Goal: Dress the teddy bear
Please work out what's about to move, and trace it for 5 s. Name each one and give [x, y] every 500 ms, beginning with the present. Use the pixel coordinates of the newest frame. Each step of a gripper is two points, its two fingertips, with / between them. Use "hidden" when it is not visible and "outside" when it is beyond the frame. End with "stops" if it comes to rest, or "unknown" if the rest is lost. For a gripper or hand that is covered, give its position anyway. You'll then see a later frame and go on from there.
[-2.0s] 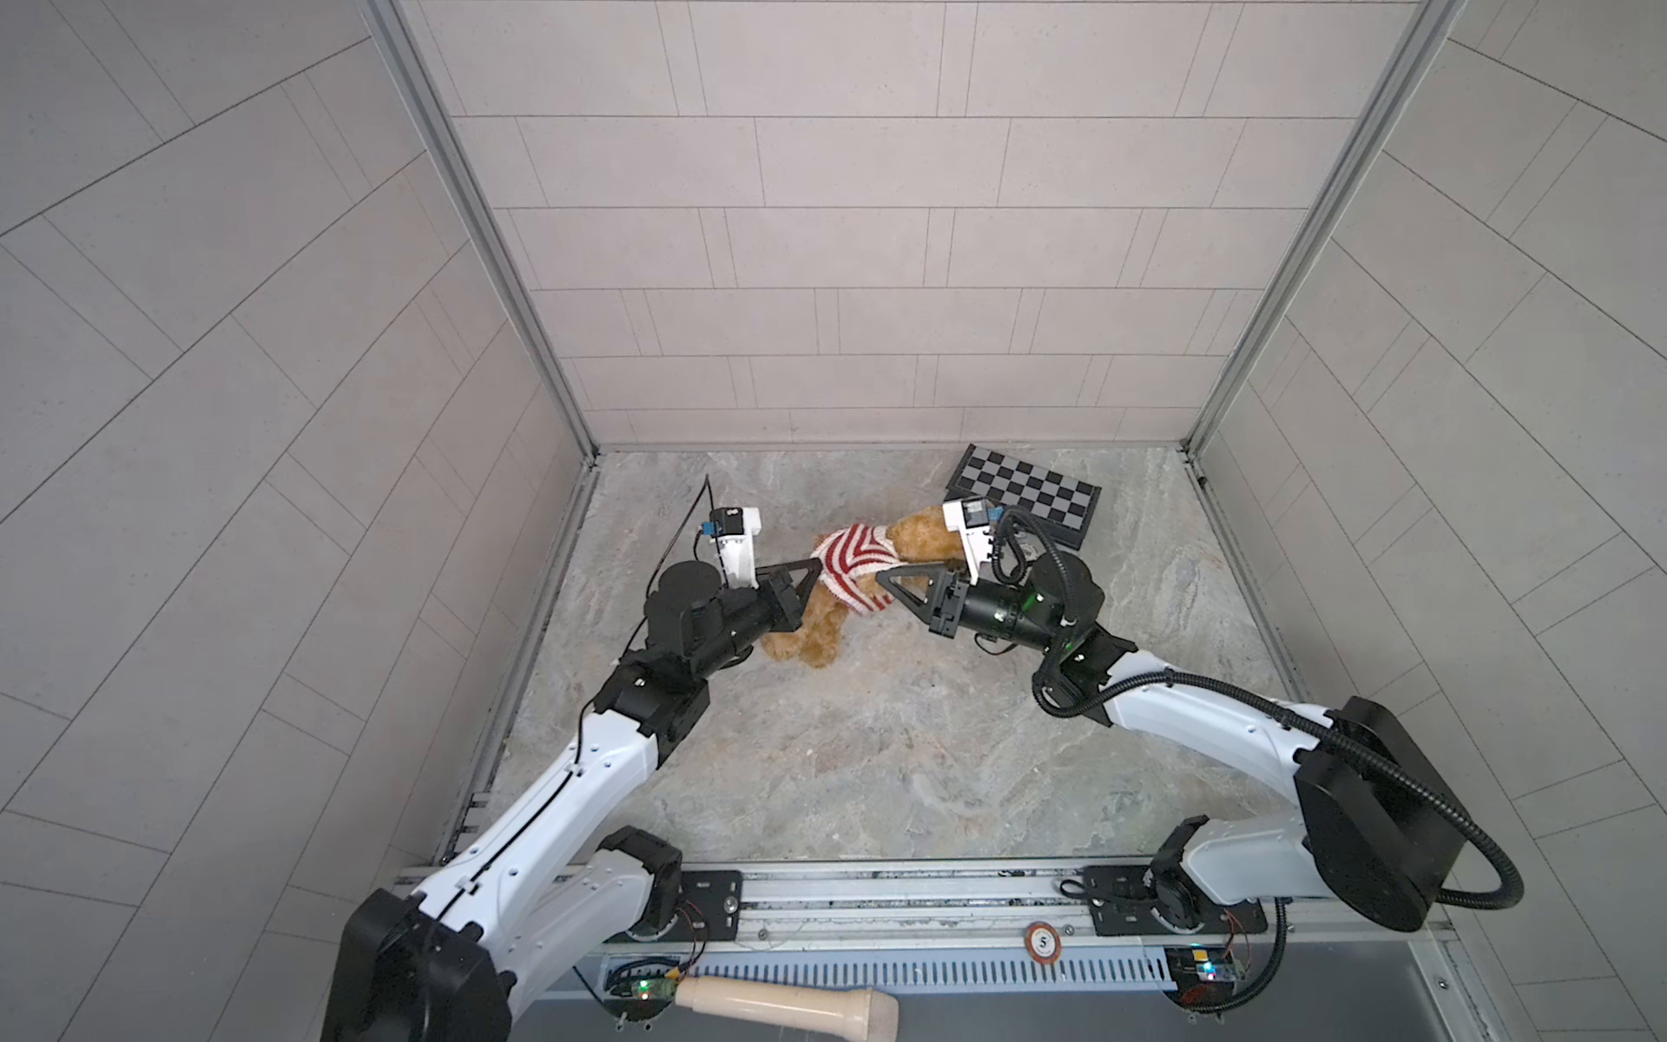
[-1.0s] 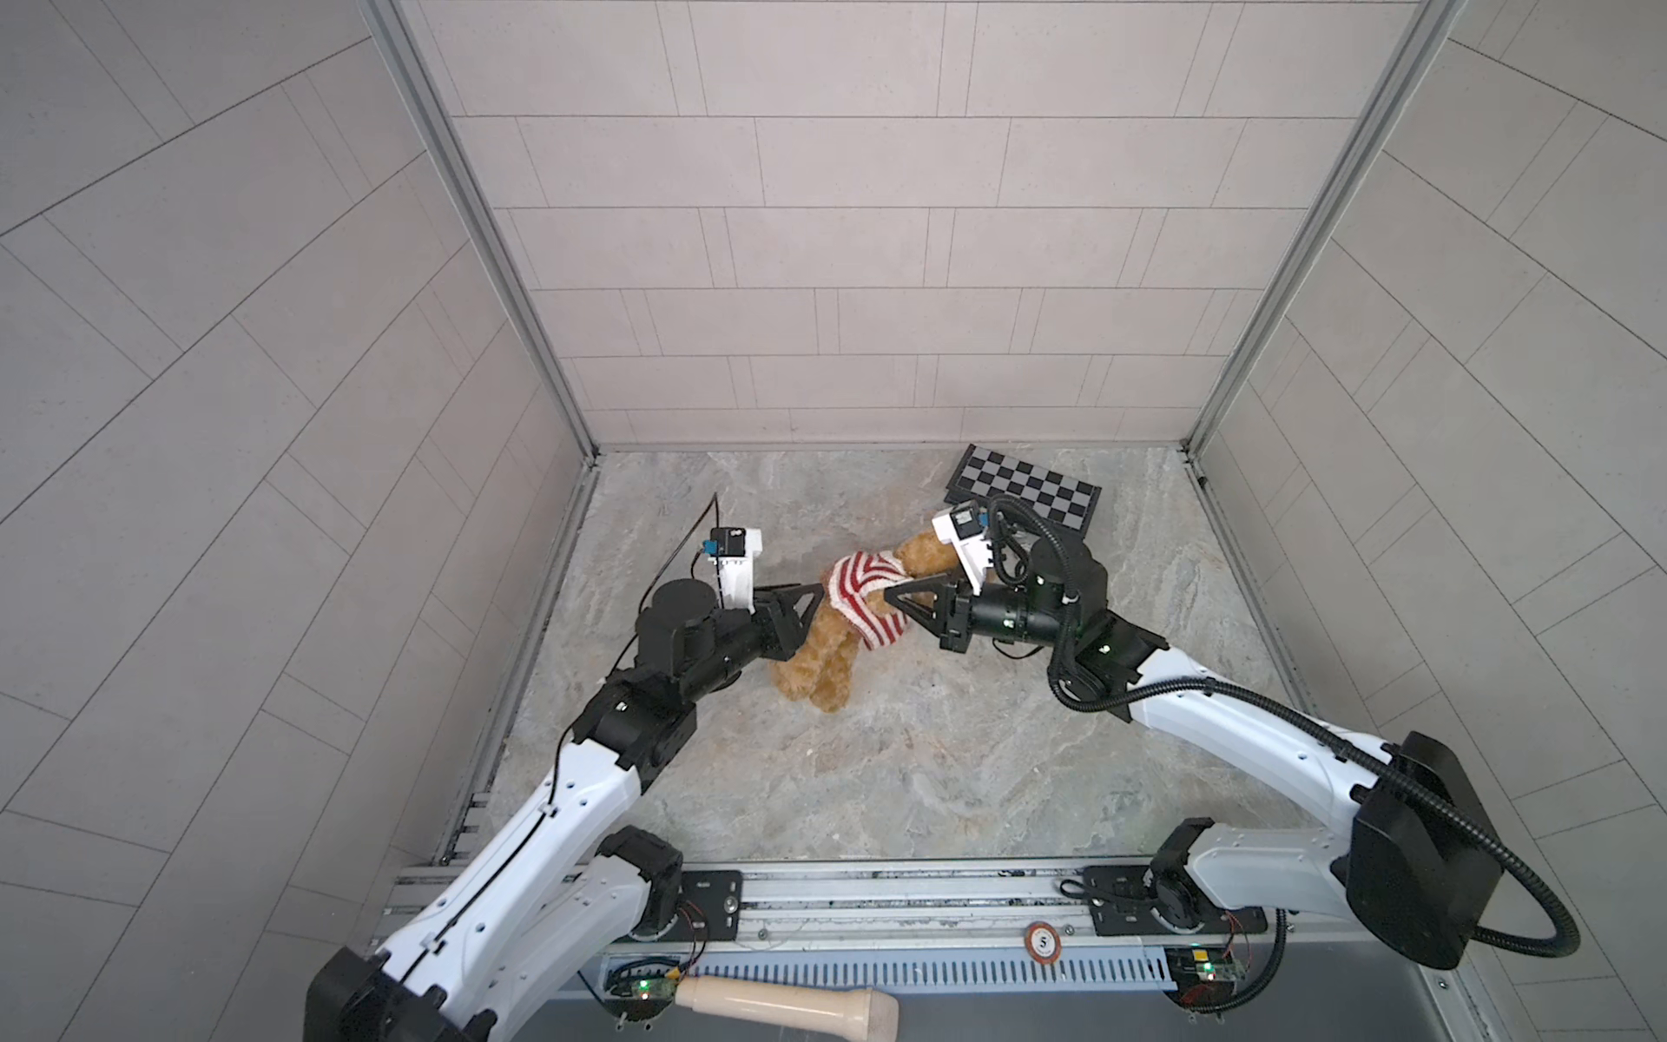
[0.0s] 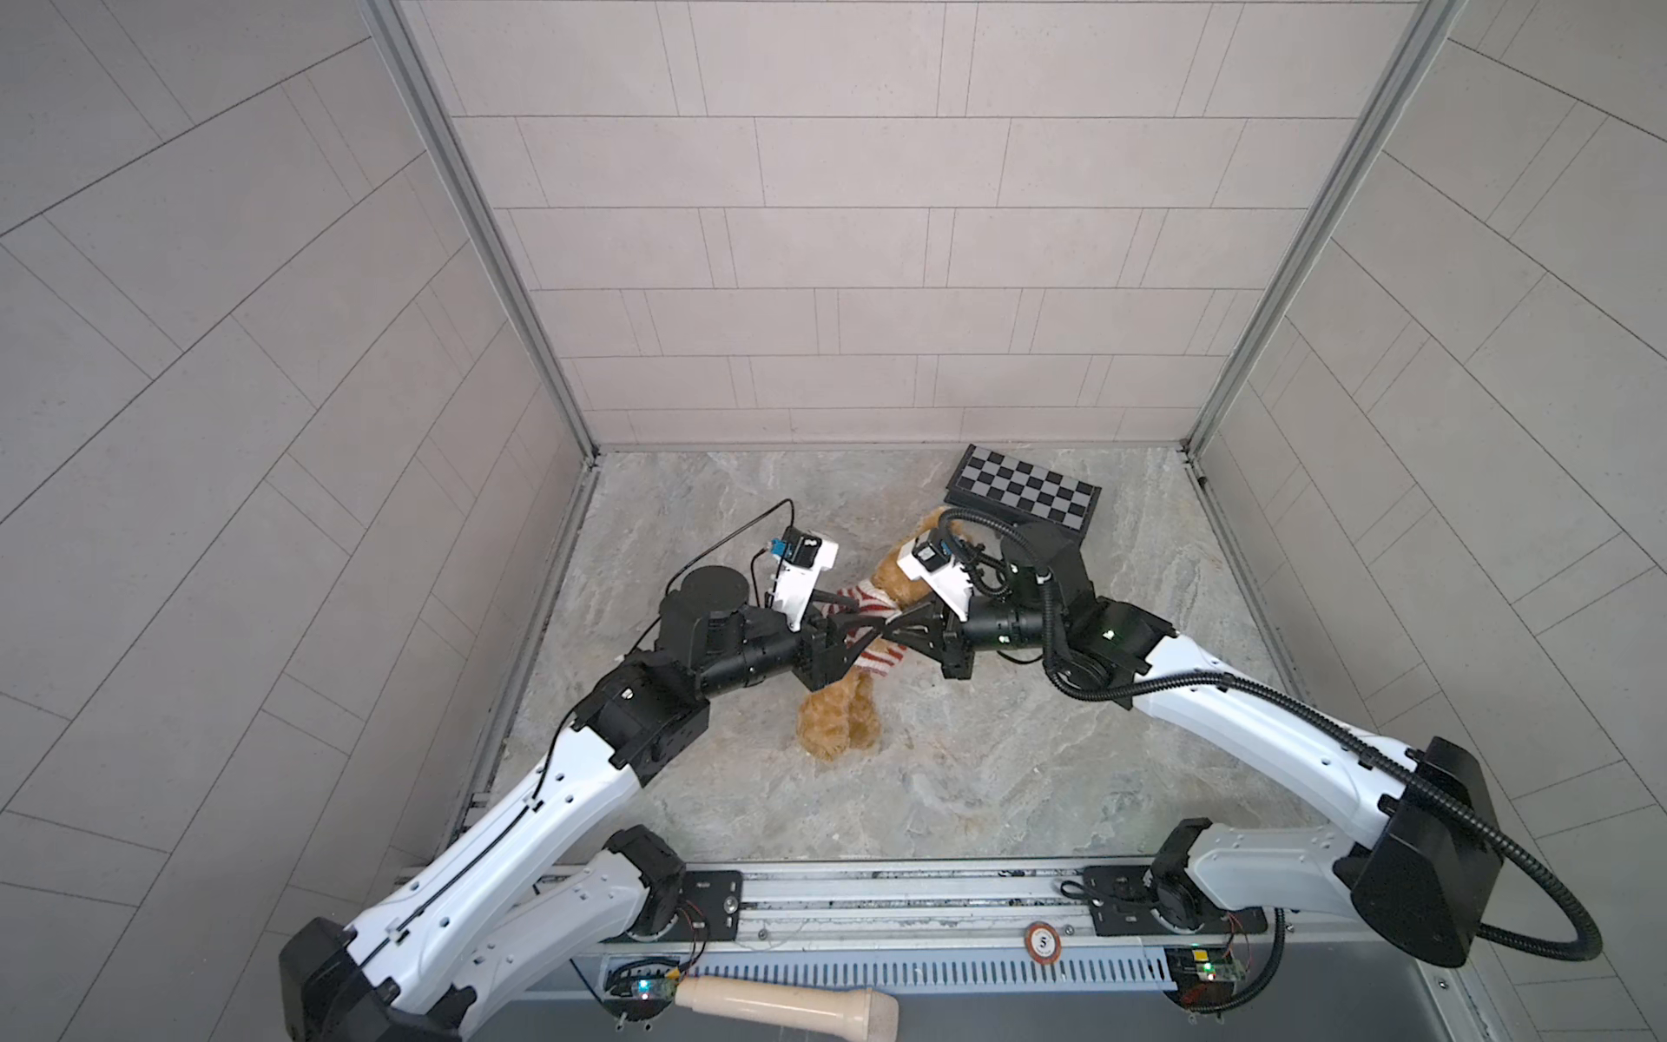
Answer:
brown teddy bear: [873, 633] [876, 636] [880, 641] [880, 641] [880, 643] [878, 646] [870, 652] [877, 632] [897, 608] [912, 610] [914, 578]
red and white striped sweater: [873, 628] [875, 632] [878, 638] [878, 639] [880, 640] [878, 642] [867, 643] [874, 624] [895, 605] [906, 612] [901, 584]
left gripper: [865, 599]/[886, 623] [874, 608]/[888, 621] [876, 609]/[883, 620] [880, 631]/[893, 643] [876, 623]/[884, 634] [868, 612]/[873, 623] [847, 612]/[855, 623] [837, 639]/[856, 642] [841, 639]/[859, 640] [847, 628]/[852, 638] [875, 586]/[880, 597]
right gripper: [880, 625]/[883, 633] [883, 631]/[886, 638] [888, 641]/[891, 646] [888, 641]/[891, 647] [888, 643]/[891, 648] [889, 645]/[891, 650] [889, 644]/[891, 650] [890, 621]/[893, 627] [899, 589]/[904, 598] [906, 576]/[912, 589] [974, 531]/[979, 547]

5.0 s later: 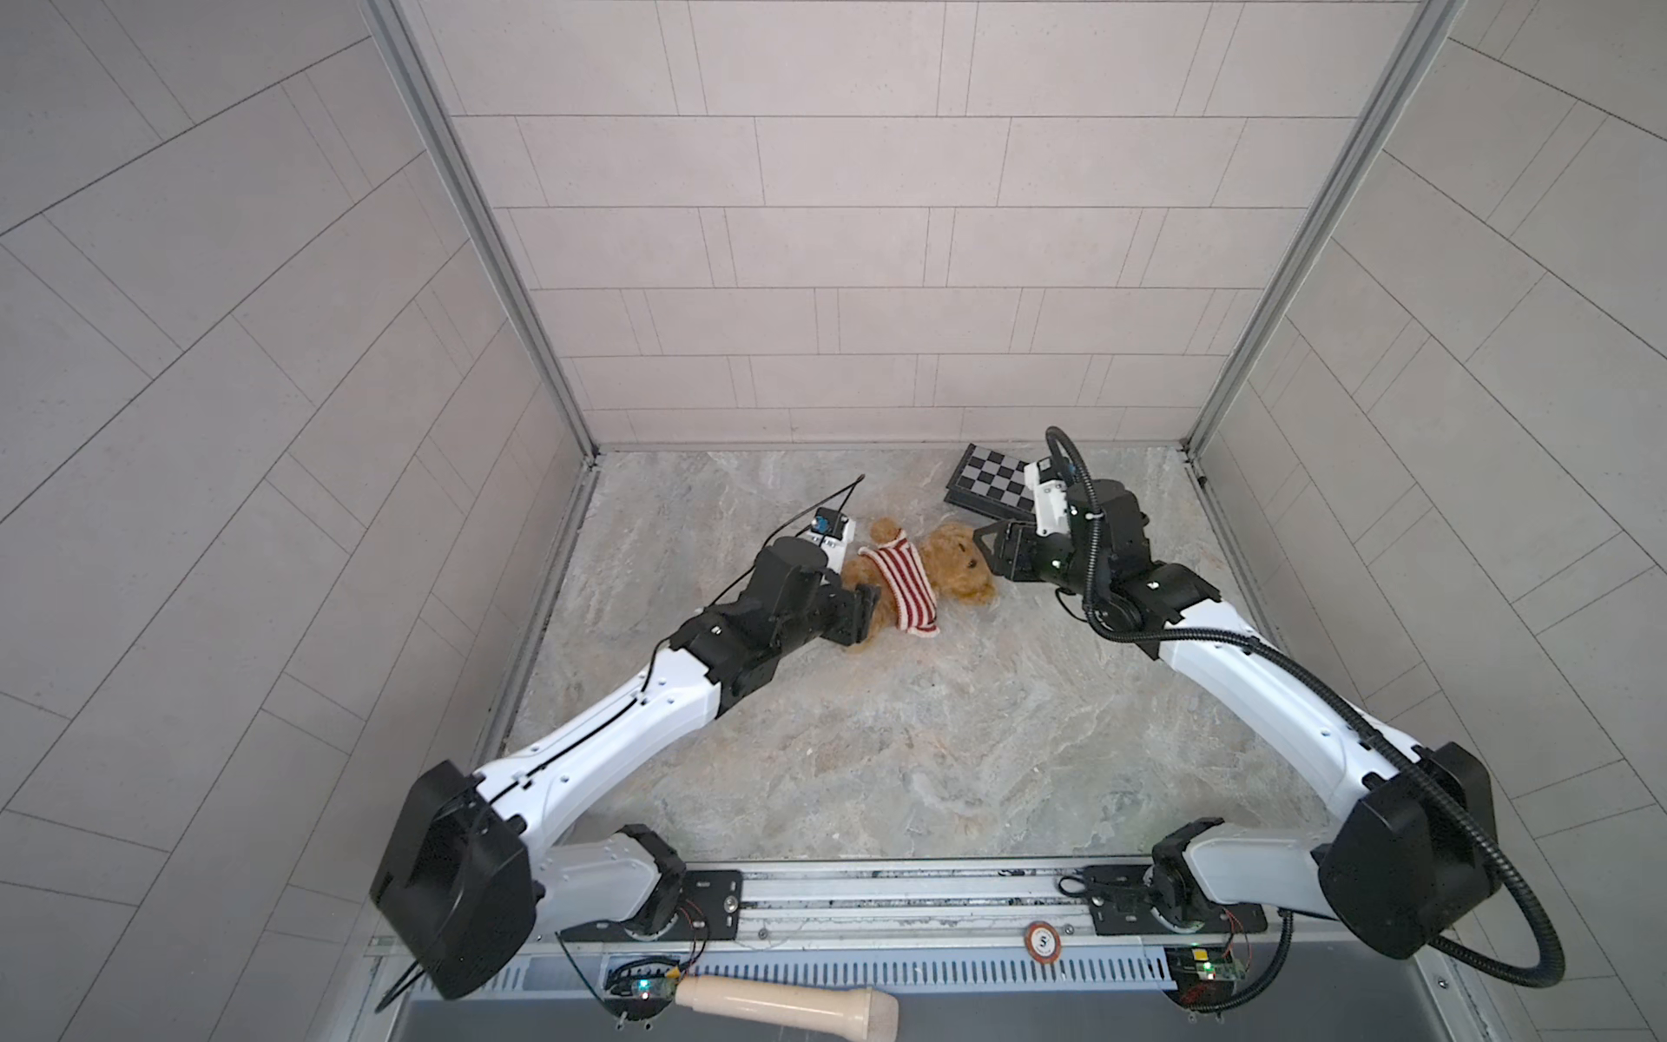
brown teddy bear: [914, 578] [919, 588] [920, 589] [909, 573] [909, 573] [907, 585] [905, 597] [904, 602] [906, 607] [925, 615] [927, 619]
red and white striped sweater: [901, 584] [908, 590] [909, 591] [901, 581] [901, 581] [895, 591] [888, 600] [886, 602] [891, 610] [912, 623] [914, 627]
left gripper: [875, 586]/[880, 597] [914, 595]/[917, 613] [914, 578]/[917, 594] [899, 563]/[901, 576] [899, 563]/[901, 576] [880, 582]/[884, 594] [862, 602]/[866, 613] [865, 620]/[870, 630] [852, 581]/[854, 594] [886, 573]/[888, 586] [893, 604]/[896, 617]
right gripper: [974, 531]/[979, 547] [990, 596]/[993, 607] [985, 599]/[987, 610] [964, 586]/[969, 597] [959, 581]/[964, 591] [953, 584]/[958, 595] [948, 587]/[953, 598] [946, 599]/[951, 610] [956, 612]/[961, 623] [987, 636]/[990, 646] [983, 634]/[987, 644]

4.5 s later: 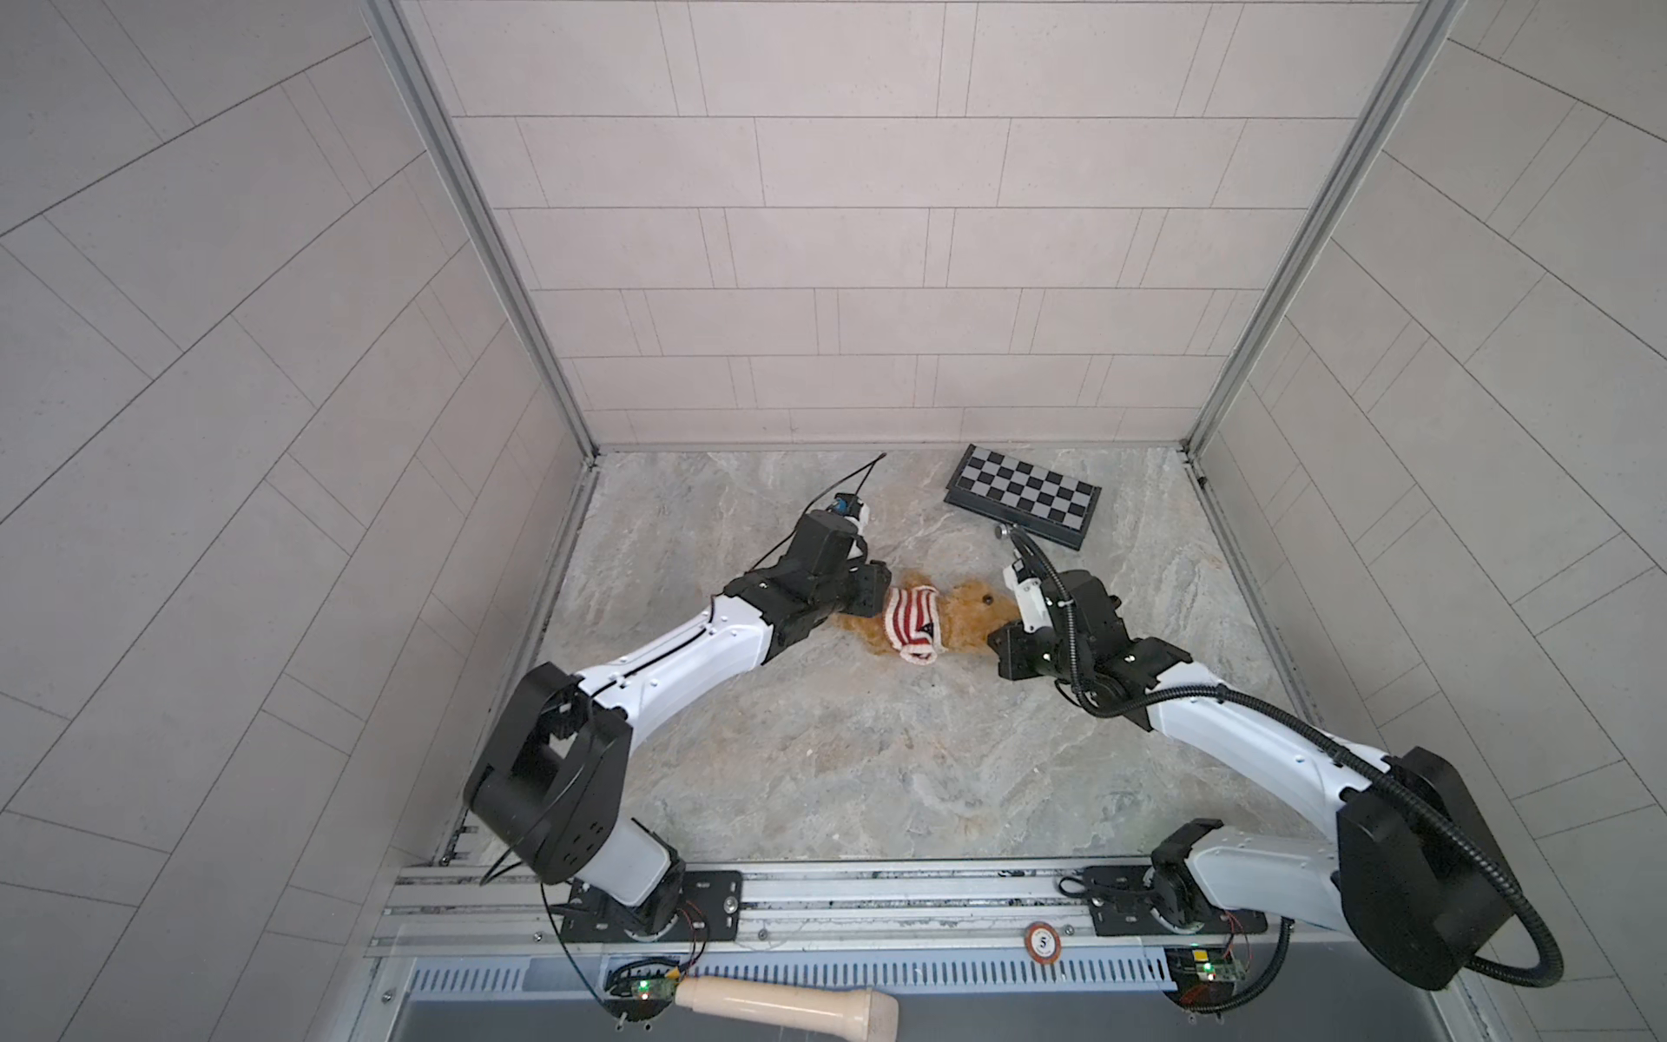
brown teddy bear: [925, 615] [927, 619] [929, 623] [931, 623] [933, 621] [935, 625] [935, 636] [937, 650] stops
red and white striped sweater: [912, 623] [914, 627] [916, 631] [918, 630] [921, 624] [924, 630] [923, 641] [927, 655] [931, 664] stops
left gripper: [886, 573]/[888, 586] [893, 604]/[896, 617] [900, 635]/[904, 648] [906, 646]/[911, 658] [911, 627]/[915, 638] [916, 617]/[918, 628] [913, 631]/[916, 644] [918, 650]/[923, 661] [924, 663]/[929, 674] stops

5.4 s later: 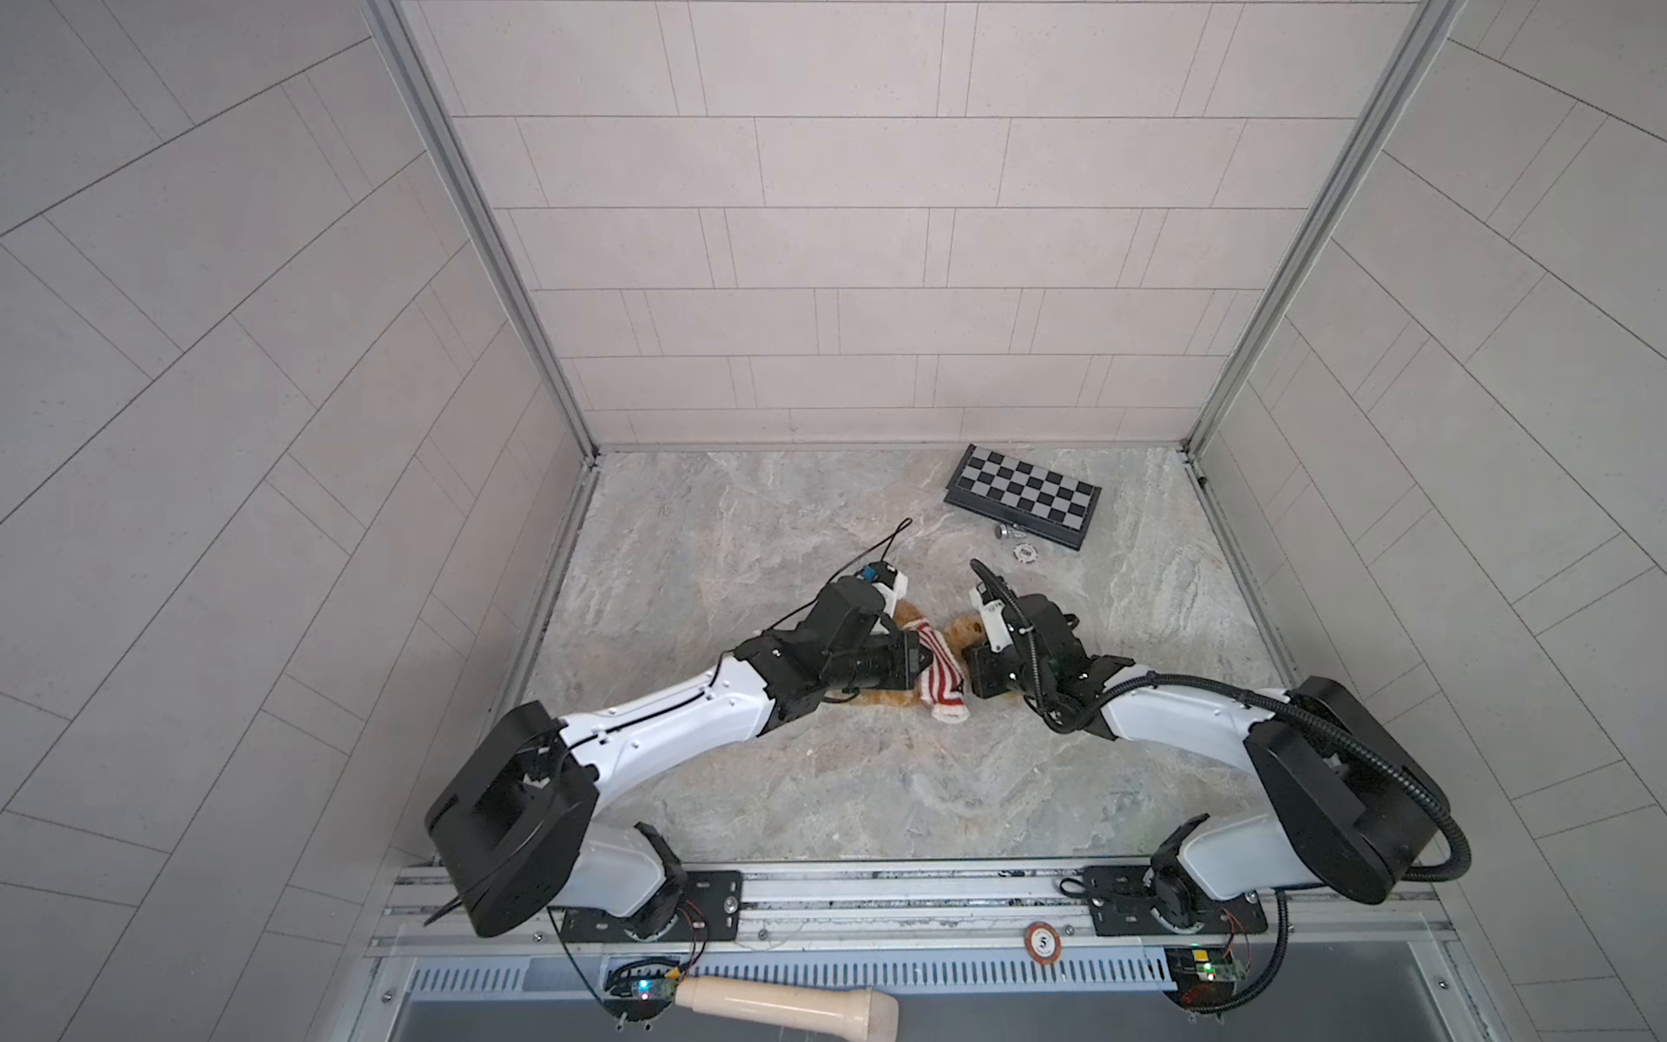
left gripper: [927, 651]/[933, 662] [929, 637]/[933, 645] [935, 604]/[937, 617] [918, 629]/[921, 642] [914, 635]/[917, 648] [925, 636]/[928, 646] [931, 638]/[934, 648] [937, 642]/[939, 653] [940, 646]/[943, 656] stops
right gripper: [961, 651]/[966, 664] [959, 652]/[964, 665] [961, 654]/[964, 667] [961, 651]/[966, 664] [961, 671]/[966, 681] [963, 687]/[969, 695] [954, 700]/[961, 706] [959, 689]/[967, 692] [966, 680]/[974, 683] [977, 656]/[982, 664] [961, 656]/[964, 667]

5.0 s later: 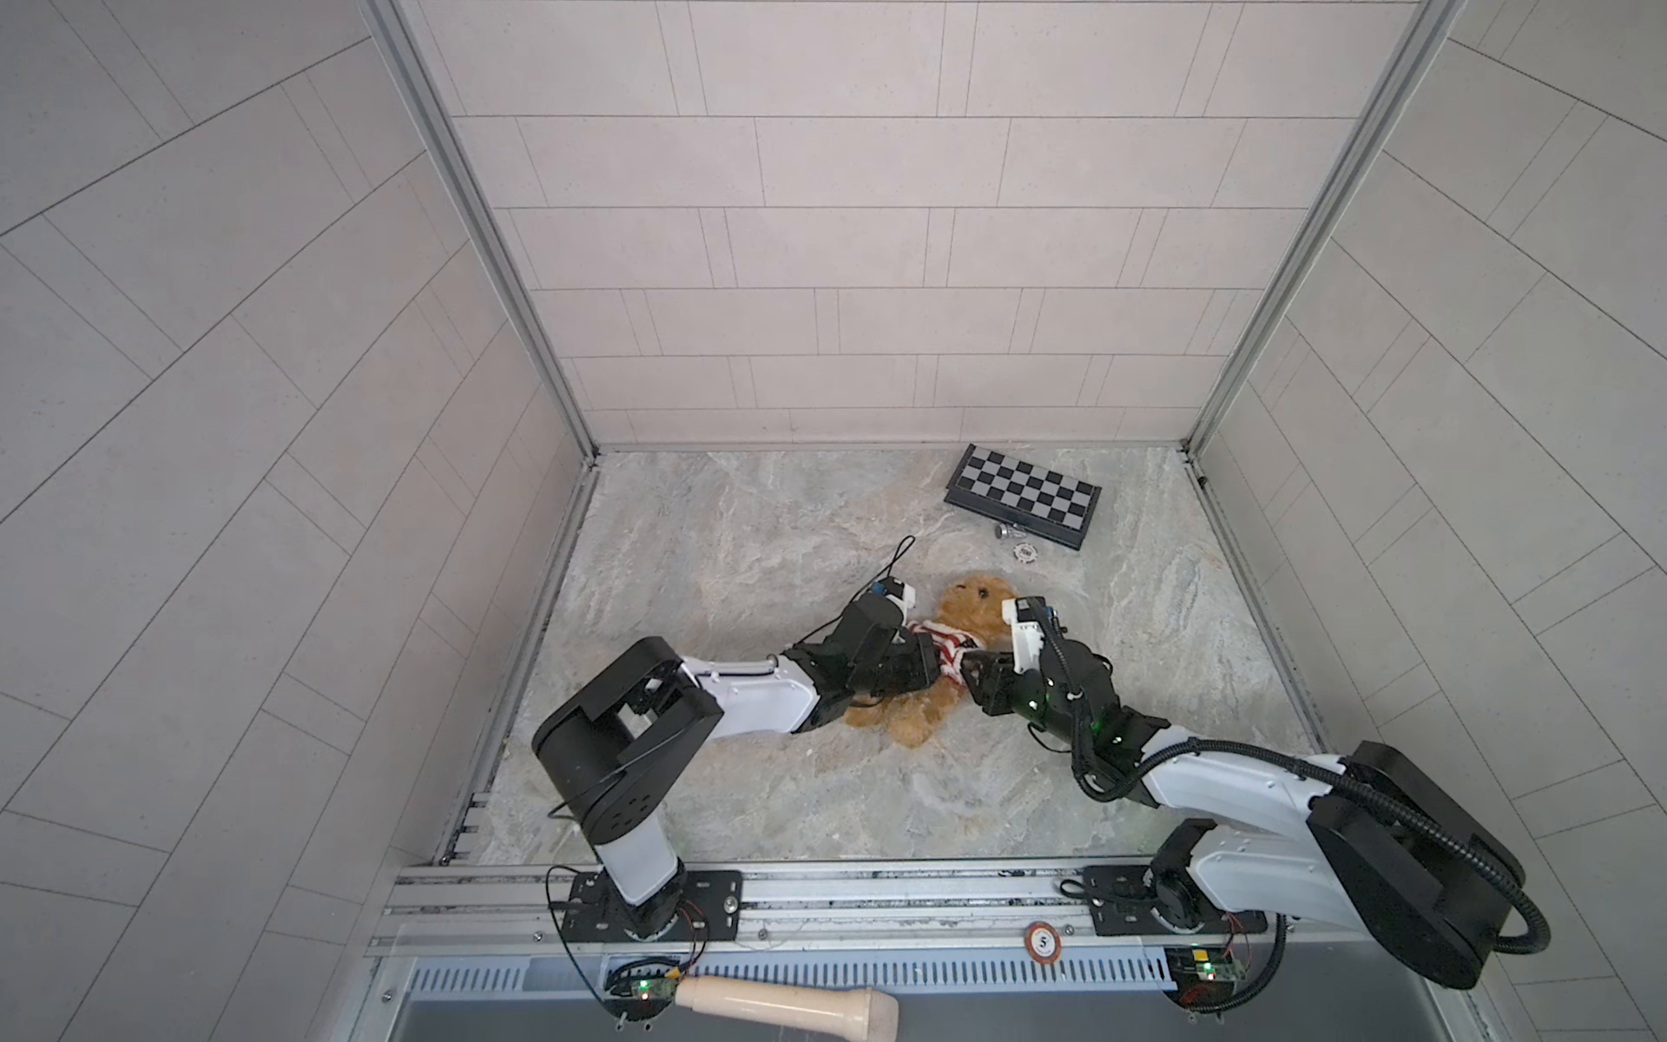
left gripper: [938, 656]/[940, 667] [940, 656]/[943, 667] [951, 661]/[954, 671] [953, 666]/[956, 676] [953, 671]/[956, 681] [950, 674]/[953, 684] [945, 678]/[948, 688] [931, 668]/[933, 678] [913, 664]/[915, 675] [902, 664]/[905, 675] [921, 672]/[923, 683]

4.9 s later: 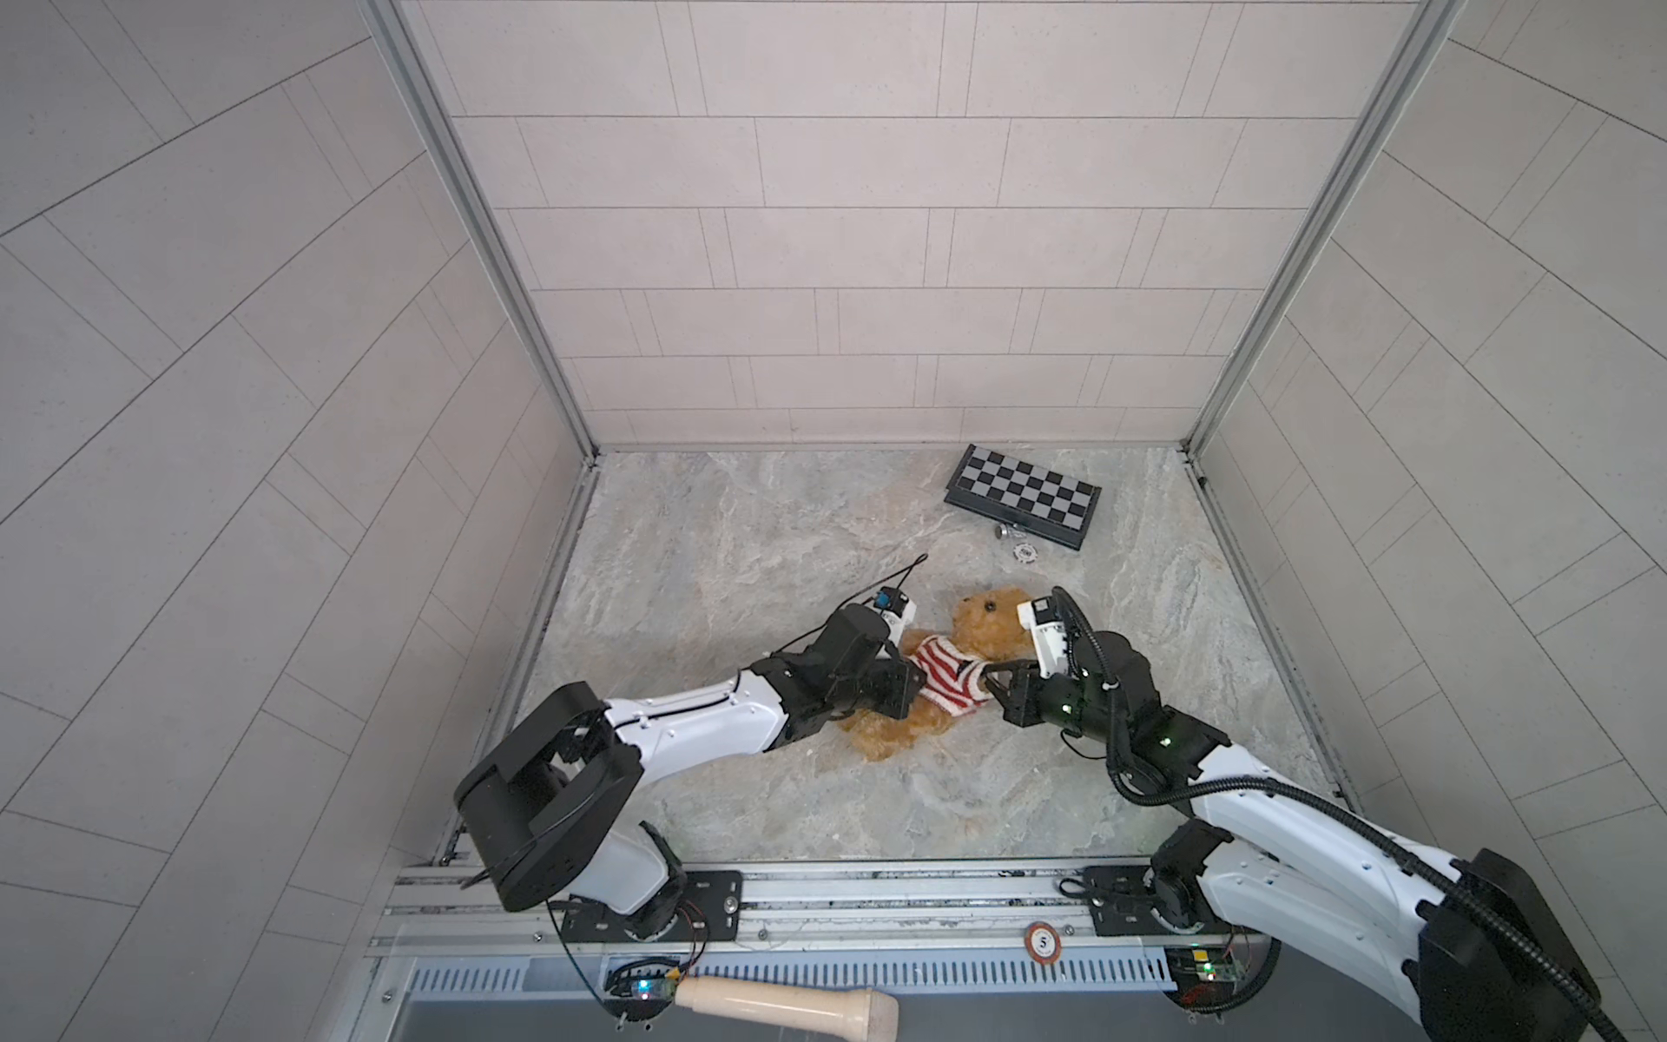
brown teddy bear: [943, 672] [940, 662] [930, 650] [920, 639] [915, 636] [912, 636] [915, 639] [922, 646] stops
red and white striped sweater: [948, 672] [946, 664] [935, 649] [925, 634] [917, 633] [915, 633] [918, 637] [920, 648] [917, 658] [924, 657] [932, 650]
left gripper: [922, 672]/[925, 683] [912, 672]/[914, 683] [912, 661]/[914, 671] [912, 649]/[914, 660] [909, 654]/[912, 664] [909, 647]/[914, 657] [903, 642]/[909, 653] [894, 638]/[899, 649] [884, 638]/[886, 649] [893, 667]/[895, 678] [930, 660]/[935, 671]
right gripper: [979, 672]/[982, 683] [979, 656]/[982, 667] [965, 636]/[967, 650] [952, 616]/[952, 634] [943, 615]/[943, 633] [938, 615]/[938, 633] [938, 620]/[940, 639] [938, 632]/[940, 648] [933, 640]/[940, 654] [940, 629]/[948, 644] [940, 621]/[948, 637]

